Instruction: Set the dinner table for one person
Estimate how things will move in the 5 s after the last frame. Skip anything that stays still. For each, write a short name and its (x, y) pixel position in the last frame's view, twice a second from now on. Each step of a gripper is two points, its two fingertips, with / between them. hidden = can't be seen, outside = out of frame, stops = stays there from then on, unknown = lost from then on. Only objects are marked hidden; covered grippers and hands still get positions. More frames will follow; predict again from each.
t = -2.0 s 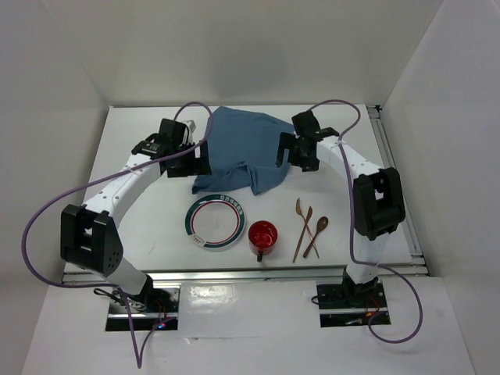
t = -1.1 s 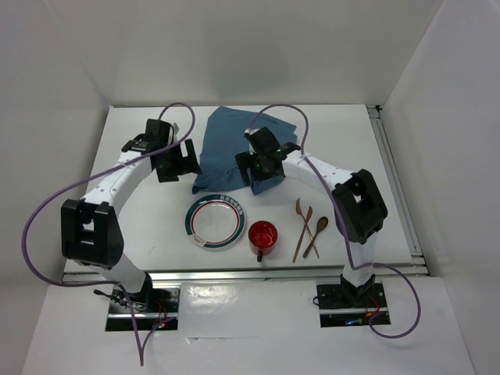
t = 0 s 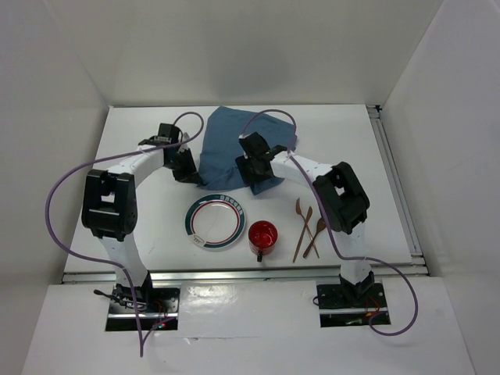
blue cloth placemat: (245, 149) (242, 144) (239, 137) (218, 127) (186, 133) (230, 170) (230, 170) (231, 169) (238, 152) (247, 140) (247, 140)
robot's left gripper: (200, 182)/(201, 182) (201, 171)/(202, 170) (196, 136)/(197, 135) (153, 94)/(154, 93) (158, 43)/(159, 42) (173, 110)/(189, 97) (152, 194)/(170, 177) (166, 202)/(177, 188) (173, 124)/(174, 124) (174, 141)/(189, 129) (202, 165)/(219, 156)
robot's right gripper: (247, 184)/(261, 179) (255, 184)/(255, 184) (258, 146)/(258, 146) (256, 106)/(256, 106) (255, 95)/(255, 95) (298, 165)/(298, 165) (298, 159)/(298, 159) (297, 158)/(297, 158) (303, 152)/(303, 152) stops

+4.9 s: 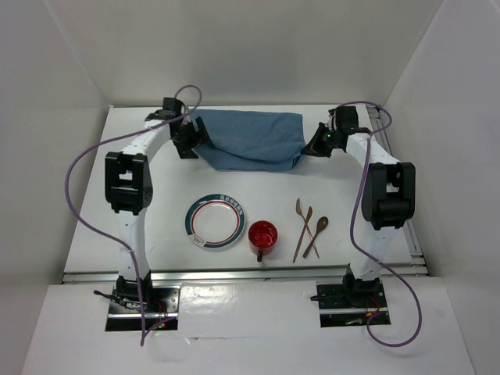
blue cloth placemat: (247, 140) (247, 140) (249, 134) (246, 148) (241, 162) (241, 162) (242, 153) (242, 153) (242, 161) stops
robot's left gripper: (197, 157)/(213, 147) (202, 159)/(217, 151) (207, 149)/(207, 149) (181, 126)/(201, 119) (162, 176)/(182, 168) (183, 202)/(201, 190) (193, 170)/(193, 170) (176, 173)/(187, 168) (167, 203)/(187, 192) (188, 192)/(190, 191) (190, 191)/(190, 191)
robot's right gripper: (303, 152)/(303, 152) (303, 152)/(303, 152) (305, 144)/(305, 144) (307, 151)/(307, 151) (306, 166)/(306, 166) (306, 167)/(306, 167) (307, 162)/(307, 162) (306, 168)/(306, 168) (307, 178)/(308, 179) (304, 183)/(317, 191) (302, 184)/(312, 191)

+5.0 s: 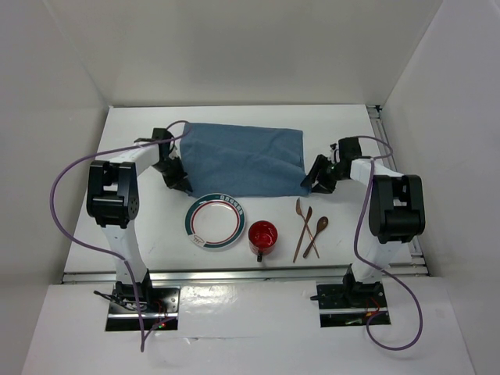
blue cloth placemat: (242, 161) (241, 153) (241, 142) (239, 149) (243, 124) (244, 137) (244, 161) (244, 164) stops
robot's left gripper: (189, 191)/(189, 191) (186, 164)/(186, 164) (176, 128)/(176, 128) (161, 110)/(161, 110) (177, 93)/(177, 93) (182, 139)/(182, 139) (164, 172)/(182, 158) (192, 154)/(192, 154) (194, 173)/(194, 173) (179, 176)/(194, 169) (172, 221)/(193, 208)
robot's right gripper: (302, 184)/(311, 190) (303, 166)/(303, 166) (309, 142)/(309, 142) (324, 112)/(324, 112) (313, 95)/(313, 95) (308, 142)/(308, 142) (306, 163)/(325, 174) (305, 156)/(305, 156) (303, 167)/(303, 167) (301, 163)/(304, 165) (302, 151)/(320, 159)

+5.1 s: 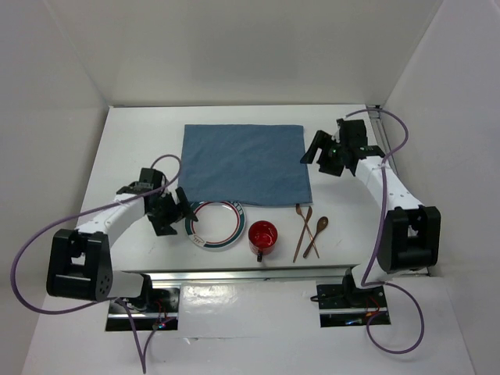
green-rimmed white plate: (215, 222) (217, 220) (217, 205) (216, 180) (239, 157) (244, 160) stops
red mug: (262, 238) (262, 238) (262, 238) (262, 238) (262, 238) (262, 238) (262, 238) (261, 238) (263, 207) (272, 148) (284, 132)
robot's left gripper: (176, 232)/(196, 219) (192, 228)/(196, 224) (182, 216)/(182, 216) (186, 184)/(186, 184) (217, 152)/(217, 152) (220, 163)/(220, 163) (206, 171)/(224, 163) (189, 142)/(210, 135) (183, 156)/(205, 150) (178, 175)/(201, 169) (180, 185)/(203, 180)
robot's right gripper: (302, 160)/(319, 169) (302, 165)/(320, 173) (303, 164)/(321, 172) (304, 166)/(323, 174) (302, 173)/(321, 180) (297, 183)/(317, 188) (267, 223)/(288, 220) (269, 238)/(274, 237) (272, 206)/(273, 206) (291, 142)/(292, 142) (297, 134)/(298, 135)

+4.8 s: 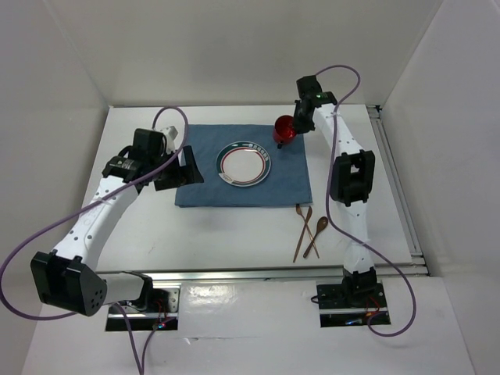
dark wooden spoon: (316, 236) (316, 236) (316, 236) (316, 236) (316, 236) (316, 235) (315, 223) (298, 189) (283, 175) stops
copper fork: (307, 227) (307, 227) (307, 227) (307, 227) (307, 227) (310, 227) (316, 224) stops
robot's left gripper: (179, 184)/(202, 179) (182, 186)/(205, 181) (183, 186)/(206, 183) (186, 187)/(210, 184) (189, 187)/(212, 185) (190, 183)/(214, 181) (192, 181)/(215, 179) stops
robot's right gripper: (296, 132)/(297, 132) (294, 138)/(298, 139) (291, 131)/(312, 137) (306, 220)/(319, 225) (306, 237)/(316, 244) (311, 241)/(315, 243) (313, 230)/(315, 231) (295, 192)/(297, 192) (282, 180)/(284, 180) (292, 171)/(304, 174) (316, 215)/(323, 218)

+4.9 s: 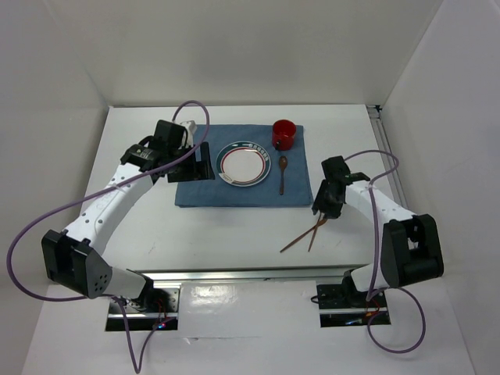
copper fork: (317, 223) (315, 222) (314, 217) (250, 176) (213, 169) (202, 168) stops
robot's left gripper: (190, 179)/(214, 177) (191, 179)/(214, 177) (191, 178)/(215, 176) (176, 163)/(203, 156) (153, 178)/(178, 163) (157, 179)/(182, 165) (152, 180)/(178, 167) (165, 177)/(191, 168) (171, 179)/(197, 172) stops
robot's right gripper: (315, 212)/(324, 216) (315, 217)/(319, 219) (317, 213)/(317, 213) (257, 176)/(258, 177) (209, 162)/(209, 162) (200, 162)/(204, 163) (207, 151)/(218, 153) (284, 220)/(300, 230) (295, 225)/(306, 238) (296, 232)/(302, 239) (299, 230)/(300, 230)

